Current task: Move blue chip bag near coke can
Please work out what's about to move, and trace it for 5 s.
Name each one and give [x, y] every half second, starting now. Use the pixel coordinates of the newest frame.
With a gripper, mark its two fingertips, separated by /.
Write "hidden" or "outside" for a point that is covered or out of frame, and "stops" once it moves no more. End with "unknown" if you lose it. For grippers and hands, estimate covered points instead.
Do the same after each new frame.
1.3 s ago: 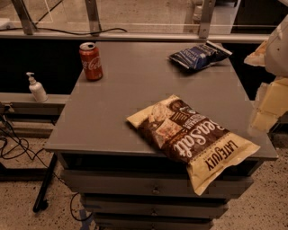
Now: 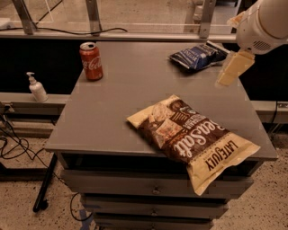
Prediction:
blue chip bag: [200, 57] [200, 57] [200, 57] [200, 57] [200, 57] [199, 56] [196, 56] [193, 55] [187, 54] [176, 55] [158, 60]
robot gripper: [218, 86]/[228, 22] [217, 83]/[227, 19] [213, 83]/[225, 22] [206, 85]/[221, 30] [197, 87]/[213, 41] [192, 80]/[209, 44] [189, 73]/[203, 46] [189, 66]/[198, 51] [188, 60]/[193, 52] [181, 57]/[185, 51] [164, 59]/[168, 53]

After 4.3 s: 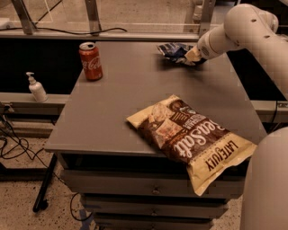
blue chip bag: [182, 54] [164, 58] [146, 63] [133, 66] [129, 67] [125, 68] stops
red coke can: [91, 62] [91, 62] [91, 62] [91, 62] [88, 62] [86, 62] stops
robot gripper: [186, 57]/[190, 50] [170, 58]/[174, 52] [154, 60]/[157, 54] [141, 62]/[145, 56] [134, 66]/[138, 59] [129, 69]/[133, 61] [126, 73]/[131, 60] [126, 79]/[133, 54] [133, 85]/[146, 38] [166, 66]/[179, 20] [209, 39]/[220, 0]

